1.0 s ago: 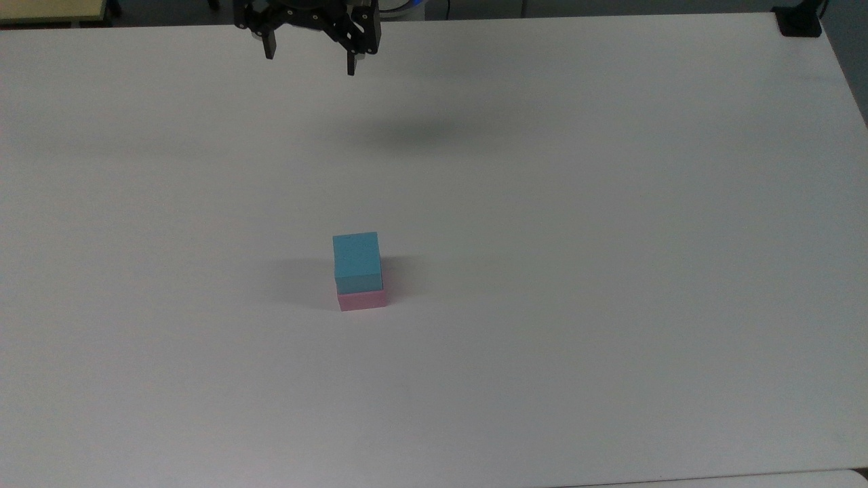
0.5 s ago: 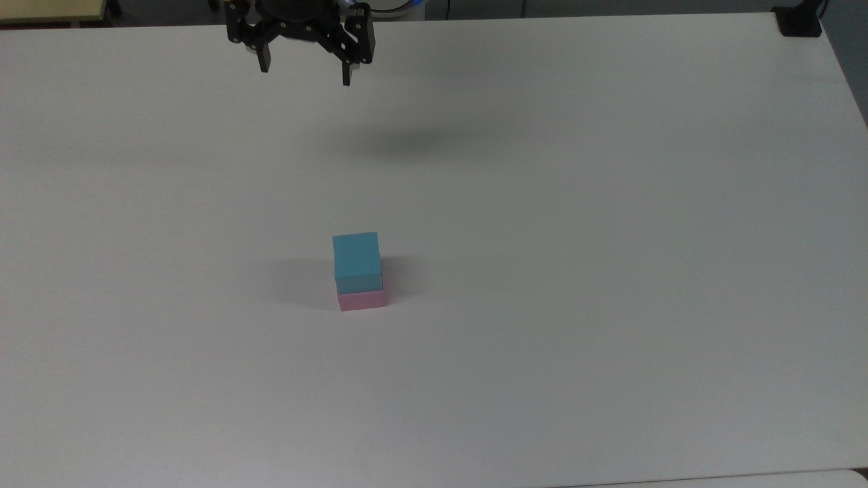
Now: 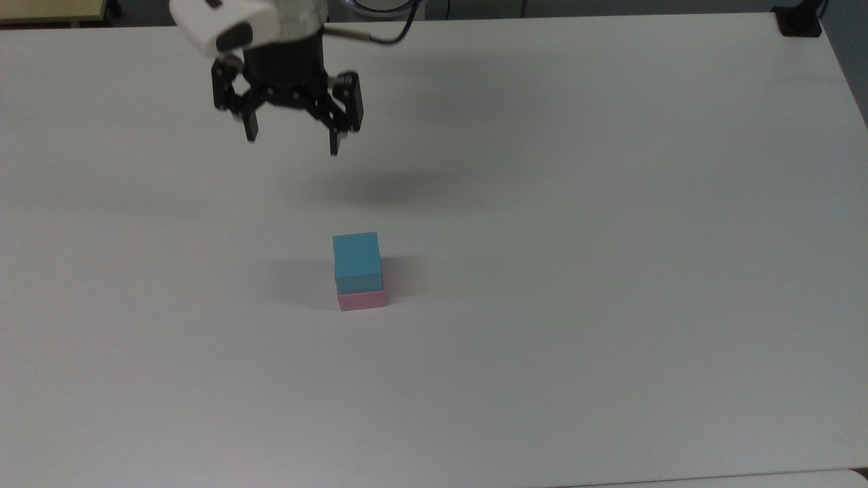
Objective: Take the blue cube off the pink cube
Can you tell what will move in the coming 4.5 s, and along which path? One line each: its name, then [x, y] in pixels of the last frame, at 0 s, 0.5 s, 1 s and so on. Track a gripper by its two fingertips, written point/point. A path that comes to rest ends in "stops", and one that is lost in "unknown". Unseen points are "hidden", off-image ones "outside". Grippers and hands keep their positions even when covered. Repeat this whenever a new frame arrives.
blue cube: [358, 263] [358, 263] [357, 263] [356, 264] [373, 256] [436, 241] [516, 243] [526, 263] stops
gripper: [259, 134]/[333, 146] [311, 238]/[377, 243] [322, 267]/[389, 270] [330, 272]/[381, 272] [342, 268]/[376, 266] [421, 250]/[456, 247] [515, 244]/[546, 242] [522, 273]/[555, 272] [474, 229]/[542, 232] [337, 100]/[409, 116]

